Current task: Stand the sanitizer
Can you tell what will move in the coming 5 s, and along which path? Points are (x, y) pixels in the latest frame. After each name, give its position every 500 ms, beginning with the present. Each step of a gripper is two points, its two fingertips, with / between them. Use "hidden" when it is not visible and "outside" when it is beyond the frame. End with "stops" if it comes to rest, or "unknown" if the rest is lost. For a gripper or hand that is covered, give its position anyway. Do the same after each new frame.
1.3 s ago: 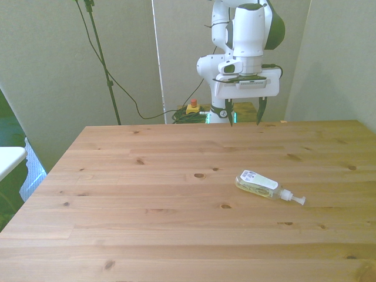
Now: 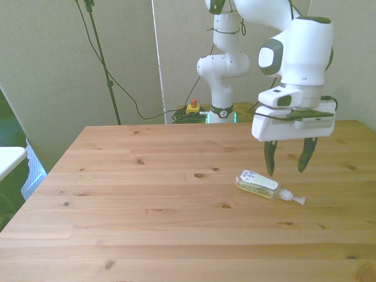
clear sanitizer pump bottle: (266, 187) (266, 187) (266, 187) (266, 187) (266, 187) (267, 184) (271, 183) (282, 187) (291, 198) (296, 210) (297, 219)
white gripper with dark fingers: (271, 176)/(301, 172) (275, 186)/(302, 179) (279, 195)/(304, 185) (283, 204)/(305, 192) (282, 205)/(299, 196) (285, 205)/(295, 198) (289, 203)/(298, 198) (293, 202)/(305, 200) (294, 204)/(311, 205) (296, 206)/(314, 208) (297, 205)/(315, 208)

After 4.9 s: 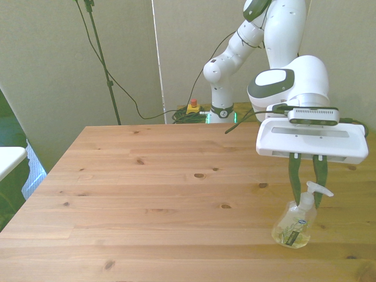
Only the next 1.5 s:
white gripper with dark fingers: (298, 206)/(317, 209) (291, 203)/(309, 206) (285, 196)/(316, 200) (279, 190)/(322, 194)

